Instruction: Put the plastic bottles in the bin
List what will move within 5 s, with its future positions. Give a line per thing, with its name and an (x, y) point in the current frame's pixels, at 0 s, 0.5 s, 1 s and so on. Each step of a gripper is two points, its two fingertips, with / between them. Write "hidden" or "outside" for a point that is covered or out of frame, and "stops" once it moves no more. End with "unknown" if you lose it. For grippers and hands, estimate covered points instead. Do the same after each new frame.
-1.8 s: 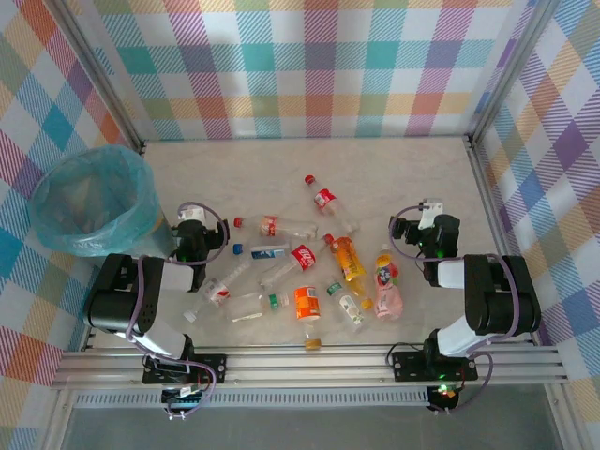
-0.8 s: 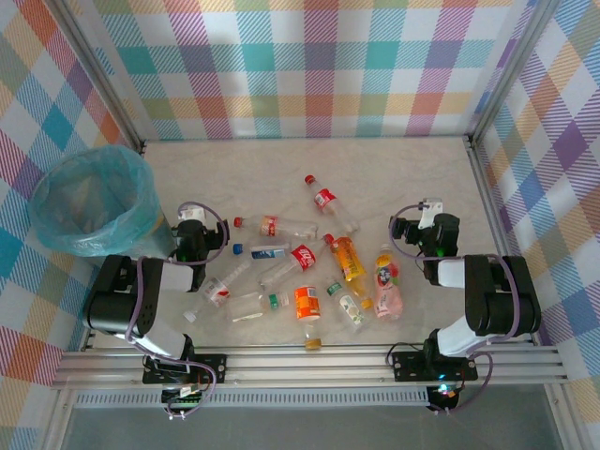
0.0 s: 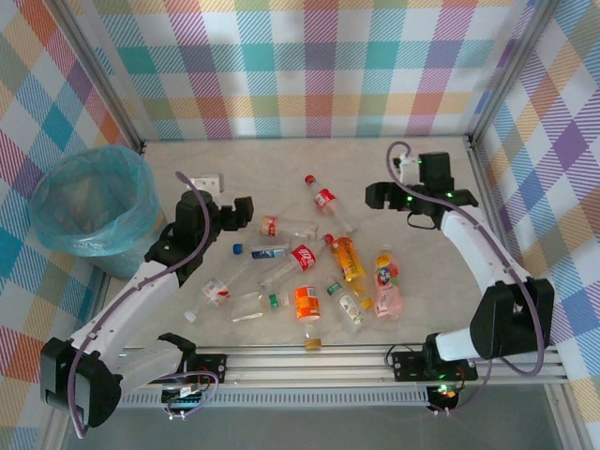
clear bottle with red cap and red label: (333, 205) (333, 205) (333, 205) (334, 203) (336, 186) (328, 185) (316, 198) (299, 195) (278, 185) (194, 160) hidden
robot's left gripper: (214, 199)/(245, 198) (239, 226)/(267, 226) (241, 232)/(269, 230) (240, 232)/(268, 230) (240, 208)/(268, 206) (266, 155)/(286, 154) (281, 157)/(296, 155) (280, 158)/(290, 157) (267, 154)/(273, 153) (143, 106)/(153, 104) (77, 108)/(89, 104)
robot's right gripper: (367, 195)/(392, 194) (340, 209)/(363, 207) (330, 218)/(352, 214) (333, 219)/(347, 214) (338, 200)/(350, 195) (330, 207)/(338, 200) (318, 220)/(324, 211) (313, 228)/(317, 218) (307, 226)/(318, 204) (298, 204)/(314, 188) (237, 231)/(249, 215)

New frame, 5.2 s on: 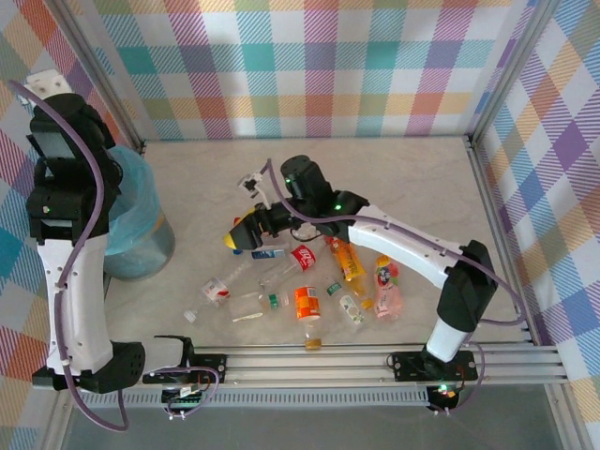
clear bottle with red cap and red label: hidden (109, 205) (102, 217) stops
robot's left gripper: (49, 117)/(61, 113) (77, 172)/(85, 168) (78, 188)/(105, 173) (79, 140)/(109, 127) (230, 149)/(257, 152) (315, 212)/(337, 221) (332, 231)/(353, 239) (326, 231)/(349, 239) (324, 229)/(347, 237) (280, 187)/(312, 194) (302, 203)/(328, 211)
robot's right gripper: (225, 242)/(236, 229) (205, 257)/(215, 244) (207, 260)/(220, 247) (261, 221)/(280, 210) (355, 235)/(389, 231) (372, 282)/(406, 287) (371, 285)/(401, 293) (376, 282)/(401, 290) (378, 281)/(399, 287) (376, 242)/(397, 243) (379, 274)/(408, 282)

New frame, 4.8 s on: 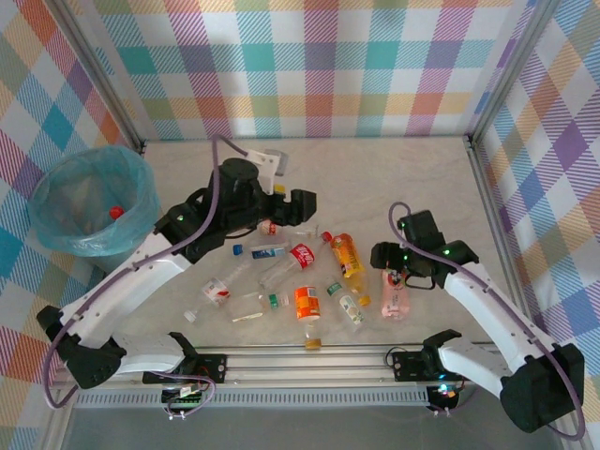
pink bottle with white cap: (394, 283) (398, 284) (397, 284) (397, 265) (366, 253) (328, 243) (325, 242) (320, 240) (308, 232) (252, 190) hidden
robot's left gripper: (285, 190)/(314, 197) (312, 213)/(337, 220) (314, 214)/(339, 222) (312, 210)/(337, 218) (314, 181)/(336, 191) (322, 186)/(334, 191) (319, 186)/(325, 188) (301, 187)/(321, 193) (305, 191)/(314, 194) (239, 153)/(251, 154) (75, 115)/(92, 110)
robot's right gripper: (377, 257)/(403, 262) (383, 278)/(412, 287) (386, 282)/(408, 289) (387, 272)/(405, 276) (354, 228)/(366, 225) (319, 251)/(325, 239) (316, 252)/(321, 239) (311, 251)/(316, 236) (306, 252)/(312, 234) (298, 227)/(313, 205) (275, 235)/(289, 214)

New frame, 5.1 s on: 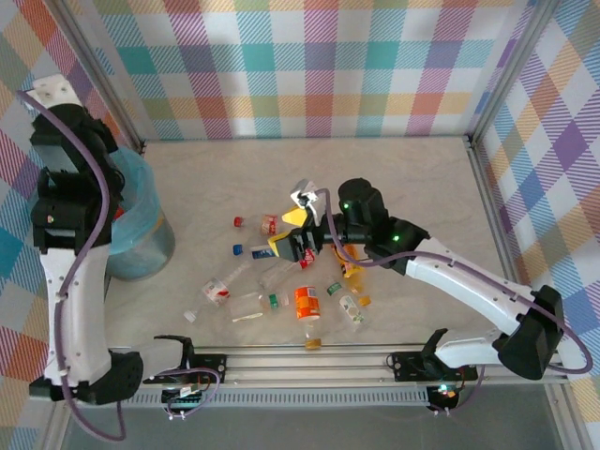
clear bottle with red cap and red label: (100, 219) (112, 216) (122, 204) (125, 202) hidden hidden (125, 202) stops
amber bottle with yellow cap: (351, 266) (351, 266) (351, 266) (351, 266) (351, 266) (351, 266) (351, 266) (351, 265) (353, 263) (359, 238) (350, 227)
robot's left gripper: (50, 118)/(67, 113) (67, 178)/(79, 173) (62, 189)/(74, 183) (54, 191)/(81, 177) (100, 162)/(130, 150) (225, 197)/(252, 199) (291, 233)/(312, 240) (297, 239)/(319, 245) (295, 239)/(318, 245) (298, 221)/(330, 228) (319, 207)/(345, 218)
robot's right gripper: (270, 242)/(282, 220) (235, 267)/(245, 240) (224, 282)/(233, 257) (227, 282)/(236, 256) (287, 231)/(312, 215) (340, 256)/(370, 250) (337, 265)/(364, 261) (340, 267)/(364, 264) (345, 267)/(362, 266) (349, 240)/(366, 237) (337, 227)/(348, 215)

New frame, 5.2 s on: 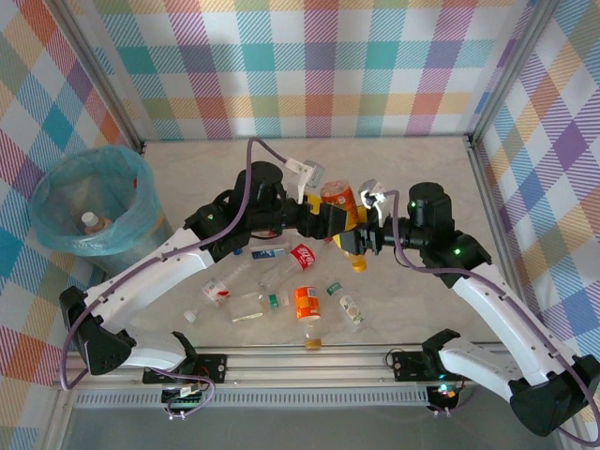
amber bottle with yellow cap: (346, 222) (343, 225) (328, 223) (305, 217) (282, 212) (248, 203) (197, 187) (141, 167) (112, 183) (110, 202) hidden
robot's left gripper: (328, 205)/(350, 216) (340, 199)/(355, 209) (338, 199)/(351, 208) (318, 188)/(333, 195) (277, 183)/(297, 187) (222, 172)/(245, 173) (169, 158)/(197, 157) (109, 129)/(140, 124) (70, 153)/(96, 142) (91, 196)/(113, 184) (88, 202)/(118, 187)
robot's right gripper: (333, 232)/(342, 219) (330, 240)/(335, 224) (330, 239)/(335, 222) (328, 239)/(337, 216) (305, 236)/(312, 212) (261, 237)/(268, 213) (224, 218)/(235, 202) (174, 207)/(187, 194) (157, 230)/(170, 217) (158, 244)/(171, 232) (159, 251)/(173, 240)

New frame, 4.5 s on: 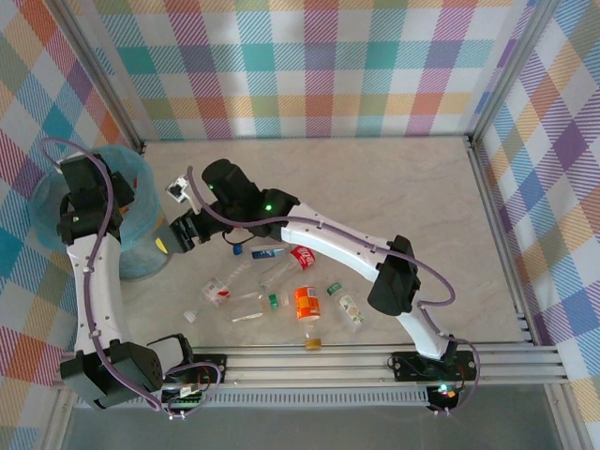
amber bottle with yellow cap: (110, 202) hidden hidden hidden hidden hidden (103, 226) stops
clear bottle with green neck band and white label: (347, 304) (347, 304) (347, 304) (347, 304) (347, 304) (347, 304) (347, 304) (347, 304) (348, 302) (351, 294) (348, 275)
robot's left gripper: (92, 196)/(113, 184) (88, 202)/(118, 187) (88, 202)/(118, 186) (87, 195)/(117, 177) (108, 180)/(139, 167) (185, 167)/(216, 165) (269, 188)/(297, 193) (302, 212)/(328, 217) (304, 214)/(330, 219) (306, 217)/(333, 222) (313, 210)/(340, 214)
robot's right gripper: (158, 245)/(171, 233) (159, 251)/(173, 240) (161, 253)/(175, 242) (181, 256)/(195, 243) (239, 229)/(256, 217) (303, 237)/(324, 229) (336, 282)/(360, 277) (342, 309)/(366, 306) (339, 313)/(362, 310) (346, 309)/(365, 306) (343, 279)/(361, 273)

